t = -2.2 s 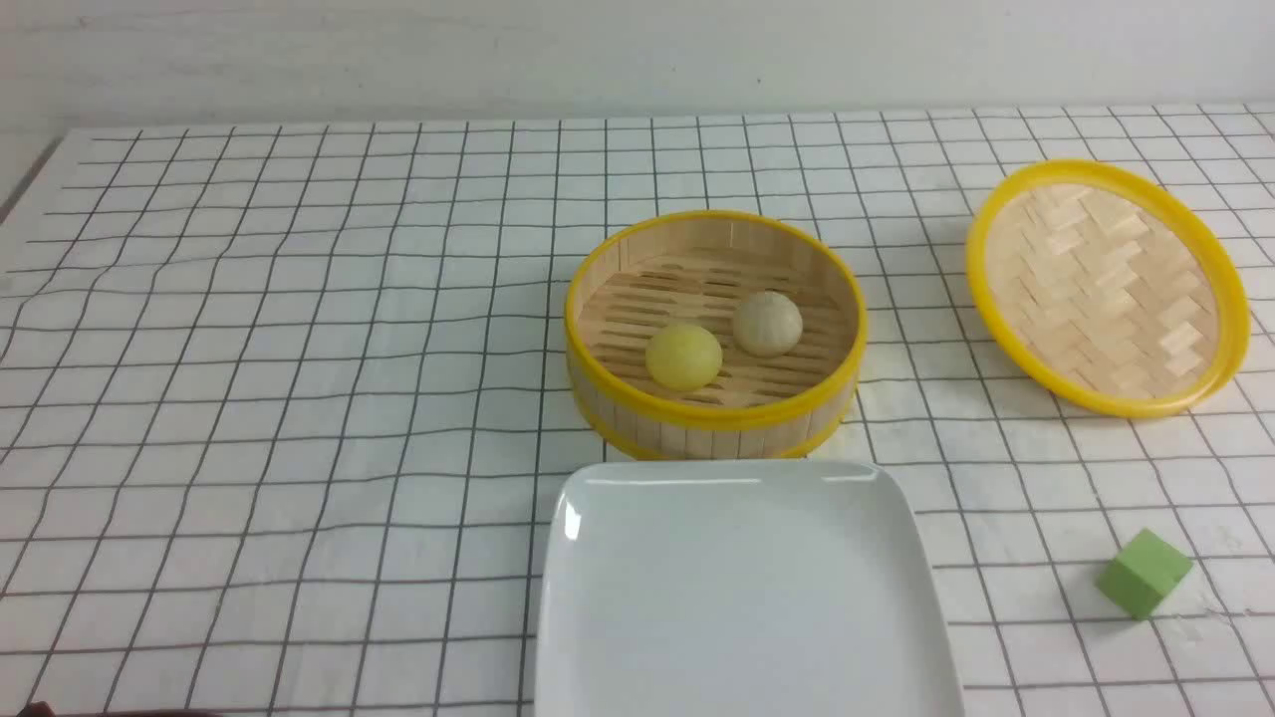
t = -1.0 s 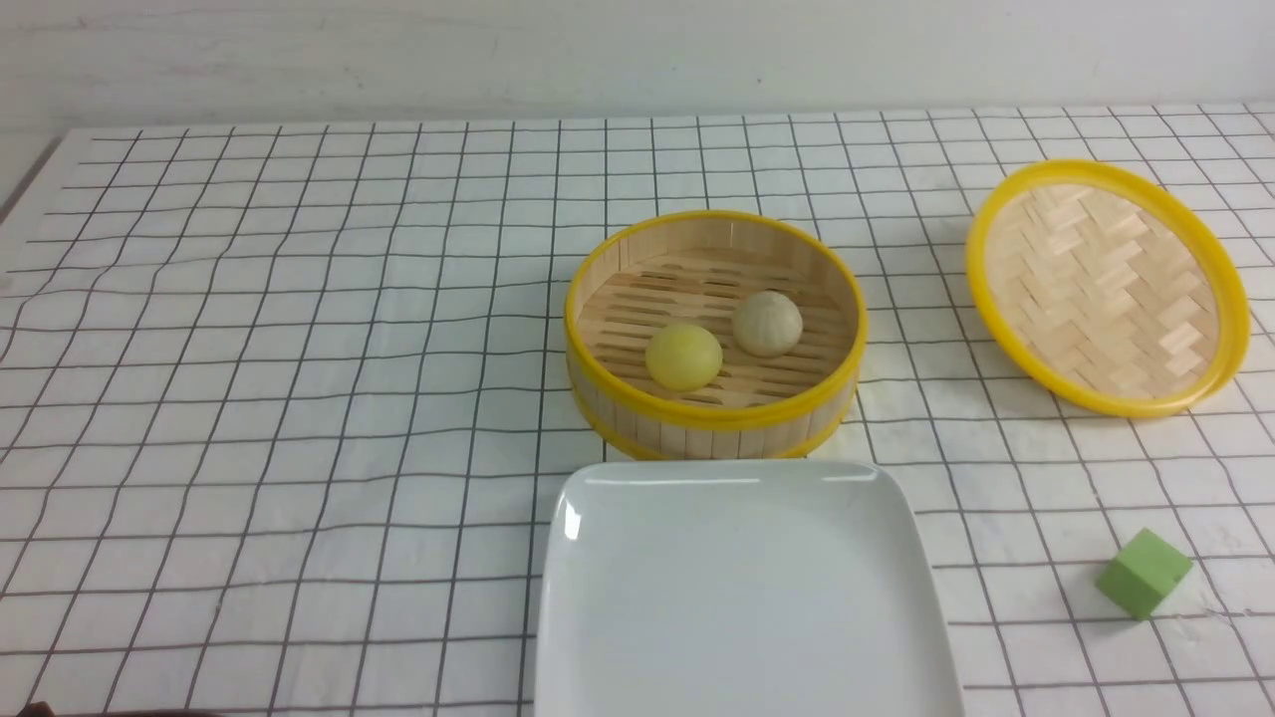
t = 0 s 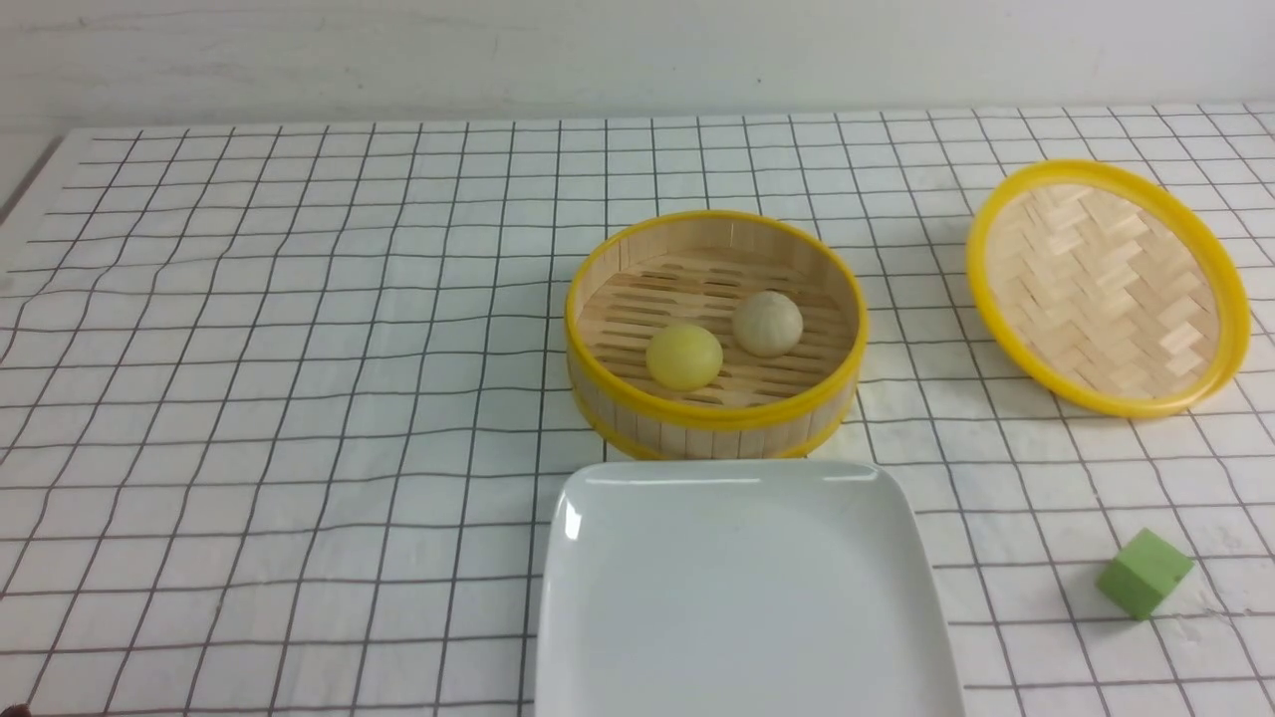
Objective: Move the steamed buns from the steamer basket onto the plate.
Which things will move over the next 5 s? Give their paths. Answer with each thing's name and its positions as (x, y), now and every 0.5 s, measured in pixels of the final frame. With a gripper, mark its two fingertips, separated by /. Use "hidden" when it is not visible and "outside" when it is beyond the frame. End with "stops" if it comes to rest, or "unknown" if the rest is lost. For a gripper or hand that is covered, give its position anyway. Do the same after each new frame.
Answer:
white steamed bun: (767, 323) (767, 323) (767, 323) (767, 323) (767, 323) (767, 323) (767, 323) (767, 323) (766, 328) (764, 275) (828, 255)
robot's left gripper: outside outside outside (267, 102)/(302, 92) (515, 36)/(523, 29) outside outside outside (511, 70)/(556, 73) (505, 70)/(551, 73) (500, 68)/(547, 70)
robot's right gripper: outside outside (1273, 219)/outside (1092, 138)/(1113, 128) (1070, 153)/(1088, 142) (940, 200)/(955, 186) (830, 245)/(848, 225) (773, 275)/(795, 253) (766, 317)/(786, 296) (757, 313)/(758, 312) (882, 149)/(884, 147)

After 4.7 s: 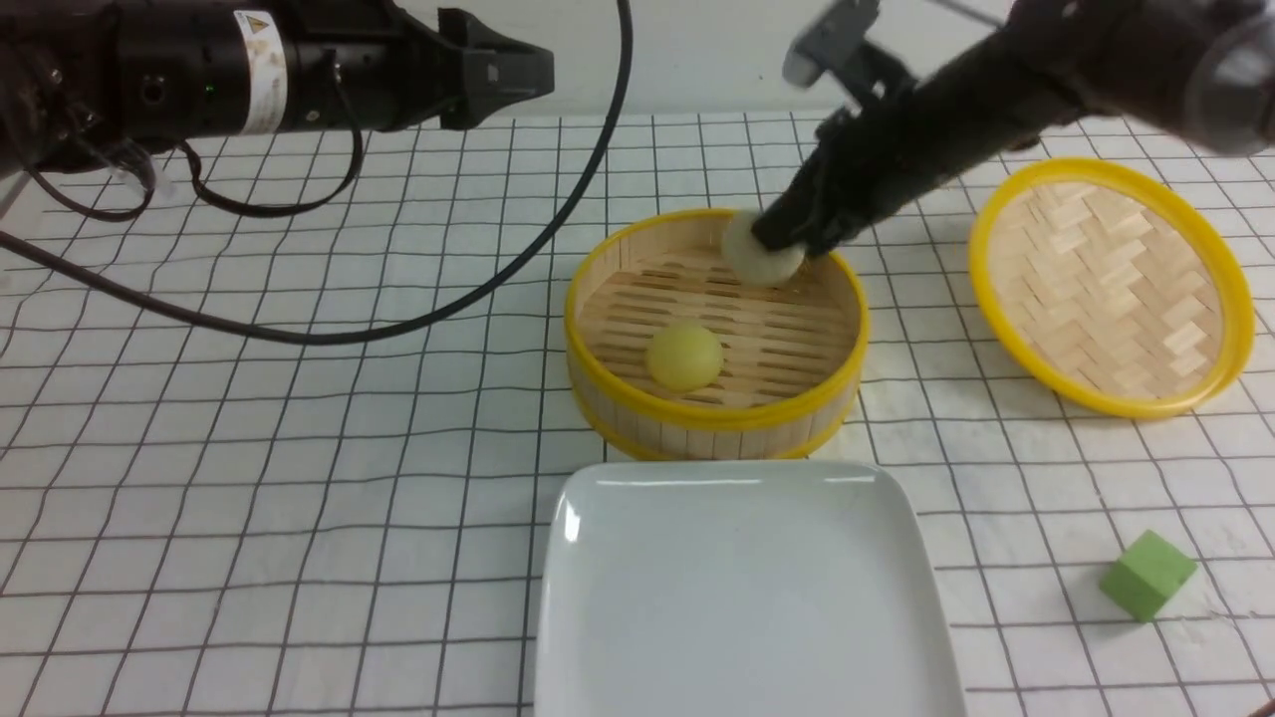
white steamed bun: (763, 247) (861, 259) (875, 554) (861, 546) (847, 538) stops
robot's left gripper: (504, 70)/(550, 72) (499, 67)/(546, 69) (499, 67)/(545, 70) (502, 79)/(548, 81) (503, 79)/(549, 82) (507, 80)/(552, 83) (578, 162)/(621, 166) (641, 294)/(685, 296) (705, 318)/(751, 325) (697, 311)/(742, 318) (705, 238)/(752, 246)
robot's right gripper: (763, 242)/(764, 240) (864, 236)/(866, 235) (870, 531)/(871, 530) (831, 507)/(833, 505) (819, 497)/(848, 453) (928, 217)/(983, 142) outside outside outside outside outside

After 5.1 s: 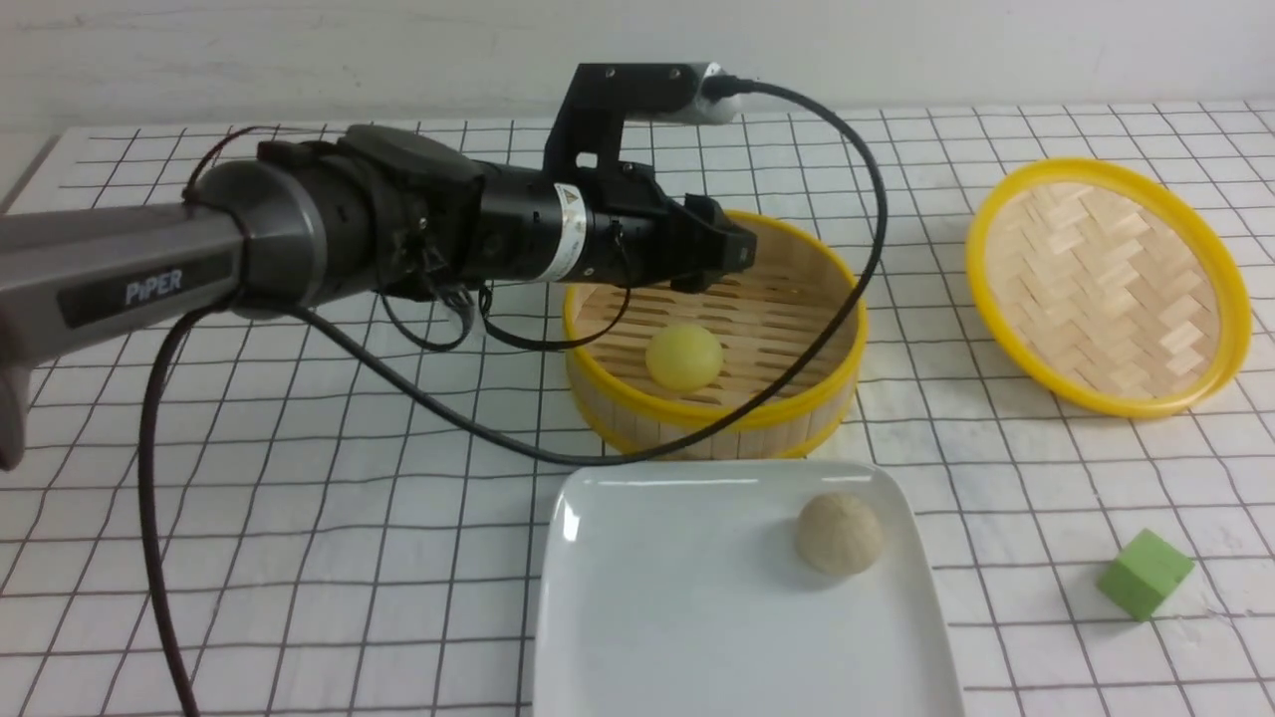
yellow steamed bun: (683, 356) (683, 356) (685, 356) (685, 356) (681, 353) (677, 299) (725, 141) (692, 320) (653, 473) (602, 519) (596, 525)
robot's left gripper: (704, 239)/(750, 247) (682, 221)/(728, 230) (651, 325)/(695, 336) (647, 343)/(689, 353) (666, 337)/(667, 337) (674, 276)/(676, 276) (709, 116)/(711, 116) (772, 256)/(774, 255) (624, 452)/(626, 452) (592, 509)/(594, 509) (582, 514)/(584, 514)

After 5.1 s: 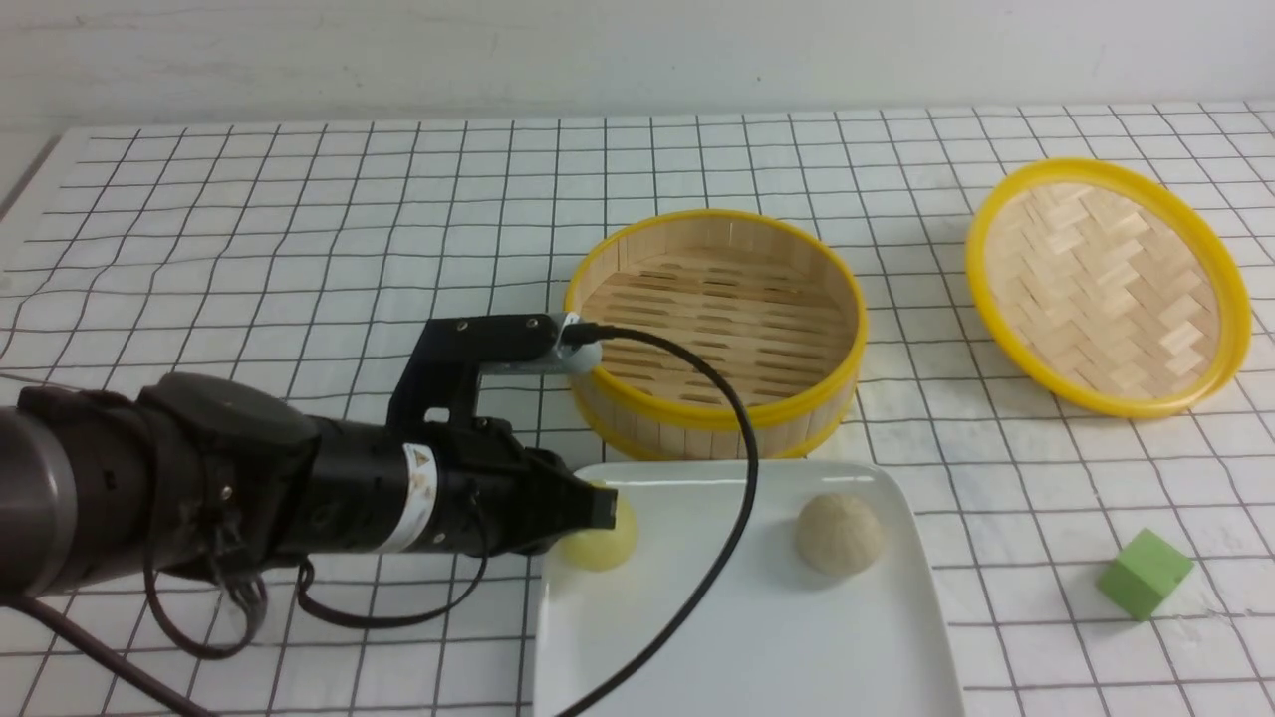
yellow steamed bun: (596, 526) (601, 518) (599, 534) (597, 552) stops
robot's left gripper: (584, 507)/(586, 507) (591, 490)/(593, 490) (597, 516)/(604, 517) (585, 493)/(640, 501) (550, 193)/(615, 206) outside outside outside outside outside/(27, 495) outside
robot's right gripper: outside outside outside outside outside outside outside outside outside (1168, 426)/(1233, 303) (1264, 457)/outside

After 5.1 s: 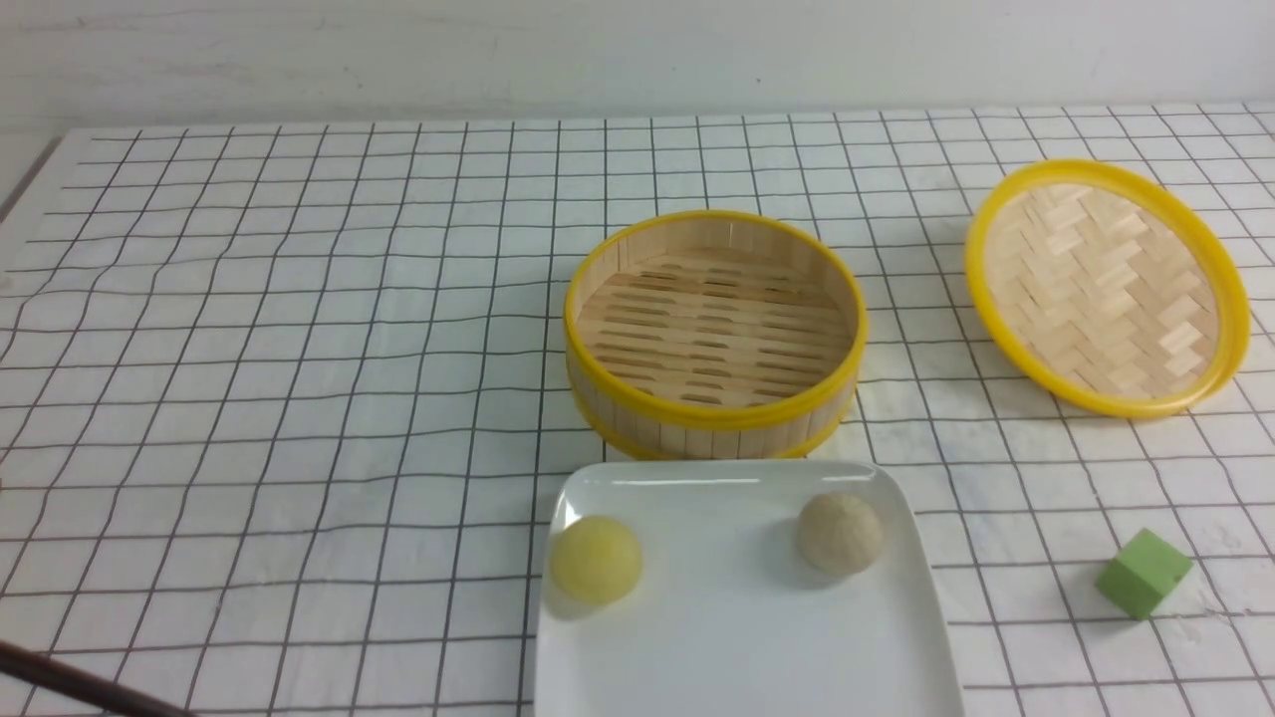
robot's left gripper: outside outside outside outside outside outside outside/(22, 530) outside outside outside outside

